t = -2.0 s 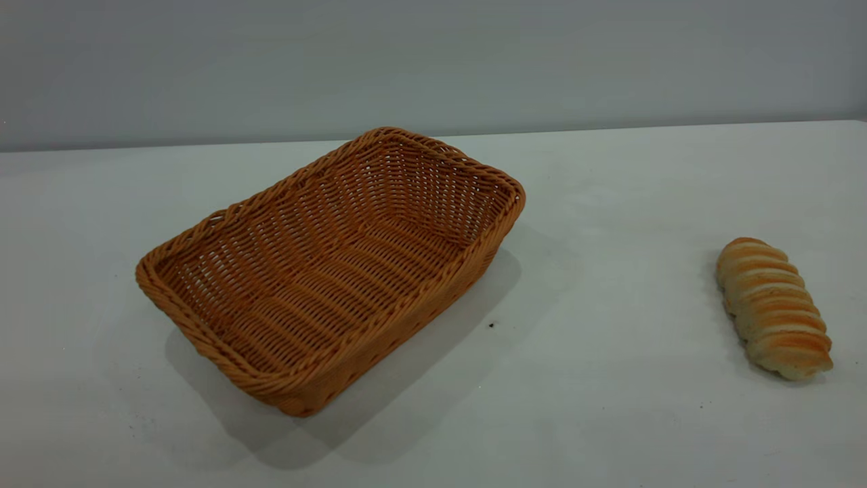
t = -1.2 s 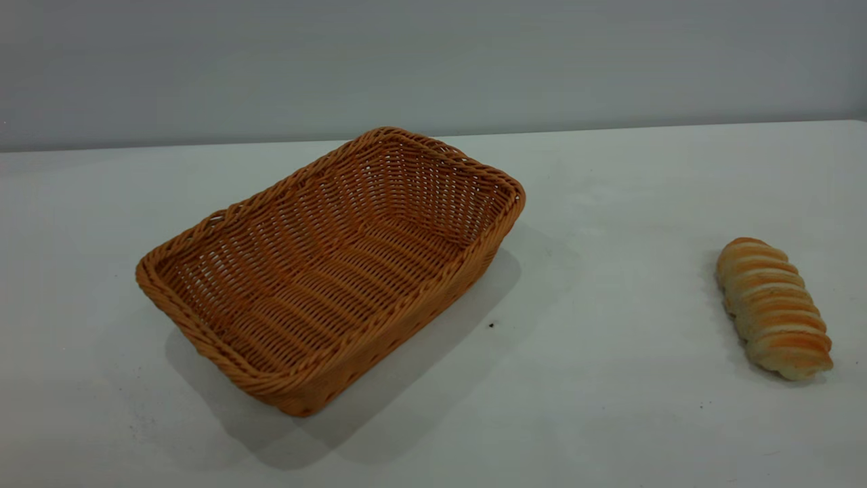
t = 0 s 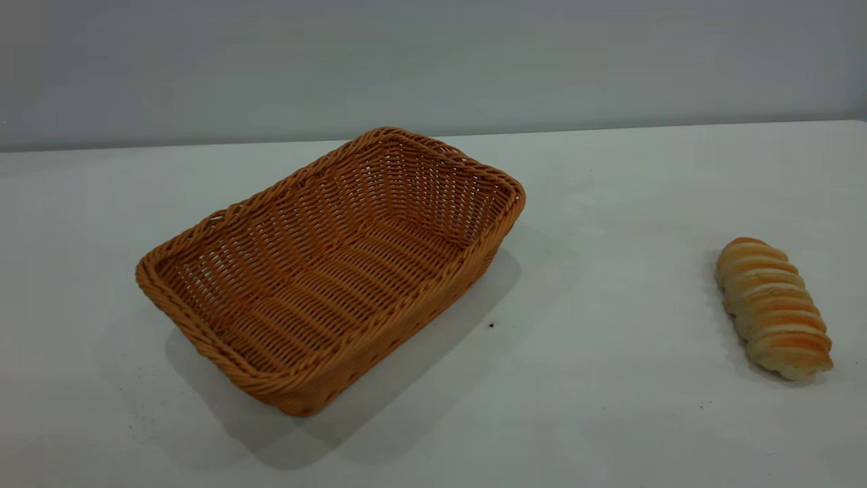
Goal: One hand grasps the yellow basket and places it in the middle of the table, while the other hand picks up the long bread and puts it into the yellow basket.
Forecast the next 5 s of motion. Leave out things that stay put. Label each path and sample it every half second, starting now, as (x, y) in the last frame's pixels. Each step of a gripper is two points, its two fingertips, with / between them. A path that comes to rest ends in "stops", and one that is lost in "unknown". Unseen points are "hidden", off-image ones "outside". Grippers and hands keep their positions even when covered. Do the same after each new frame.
robot's left gripper: outside outside outside outside outside (45, 276)/(124, 237) (136, 290)/(202, 257) (212, 310)/(276, 283) (202, 270)/(269, 249) (118, 238)/(198, 222) (140, 274)/(216, 250)

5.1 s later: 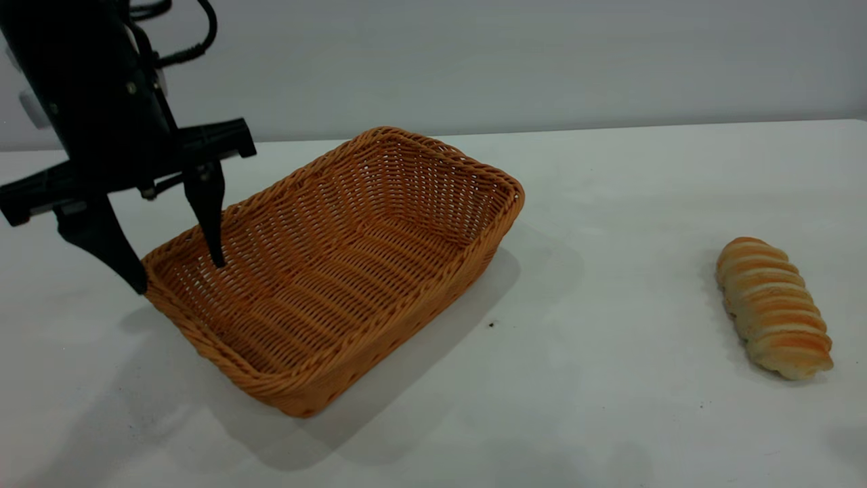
yellow-brown wicker basket: (332, 271) (332, 271) (332, 271) (346, 269) (379, 264) (424, 299) (453, 329) (436, 324) (427, 323) stops
robot's left gripper: (143, 279)/(219, 255) (153, 282)/(225, 255) (155, 324)/(227, 298) (174, 337)/(241, 311) (218, 309)/(233, 302) (239, 285)/(255, 280) (279, 292)/(293, 291) (254, 287)/(270, 286) (227, 284)/(292, 281) (190, 202)/(253, 207) (155, 96)/(225, 98)
robot's right gripper: outside outside outside outside outside outside outside outside outside outside (794, 201)/outside

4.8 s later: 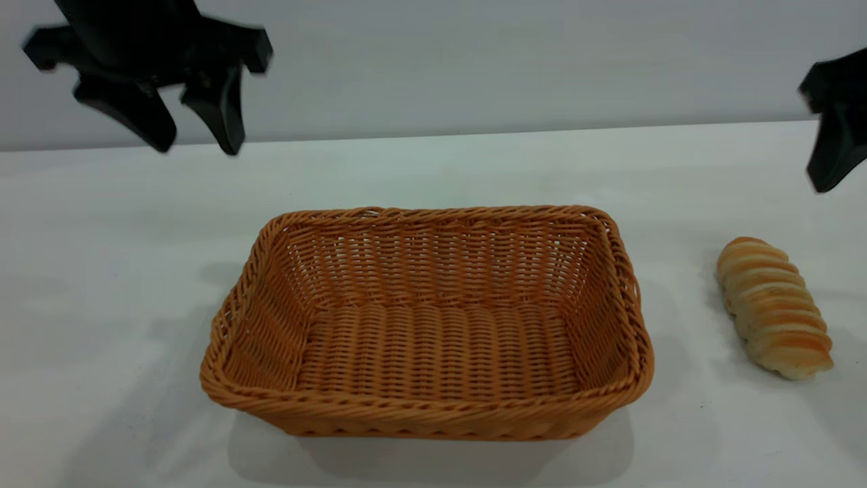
long ridged bread: (774, 308) (774, 308) (774, 308) (779, 309) (780, 310) (804, 223) (676, 133) (521, 236) (490, 329) (477, 339) (466, 347)
robot's left gripper: (172, 140)/(238, 143) (113, 24)/(190, 23) outside outside outside outside outside outside outside outside outside
robot's right gripper: (822, 176)/outside (768, 245)/(836, 236) (747, 282)/(809, 273) (742, 308)/(801, 297) (779, 308)/(787, 306) (807, 226)/(814, 225) (671, 130)/(678, 128) (512, 218)/(517, 216) (476, 280)/(501, 264) (460, 265)/(504, 234) (575, 79)/(620, 55)

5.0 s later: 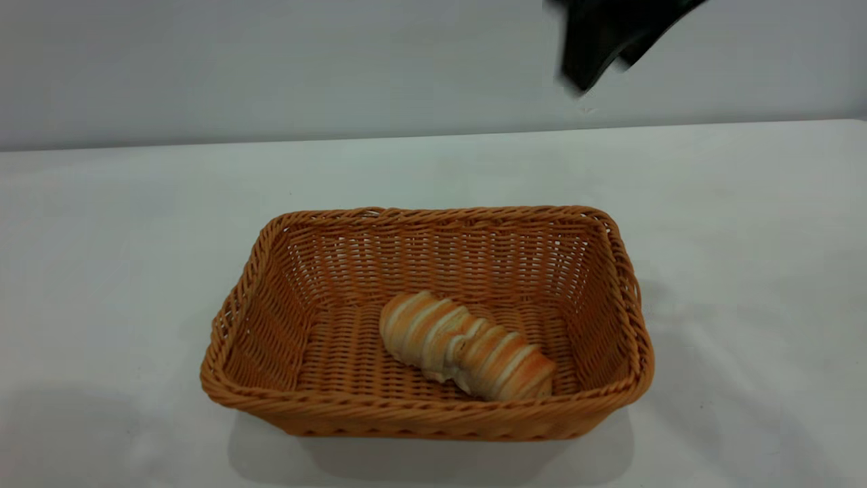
robot's right gripper: (575, 79)/(620, 55) outside outside outside outside outside outside outside outside outside outside

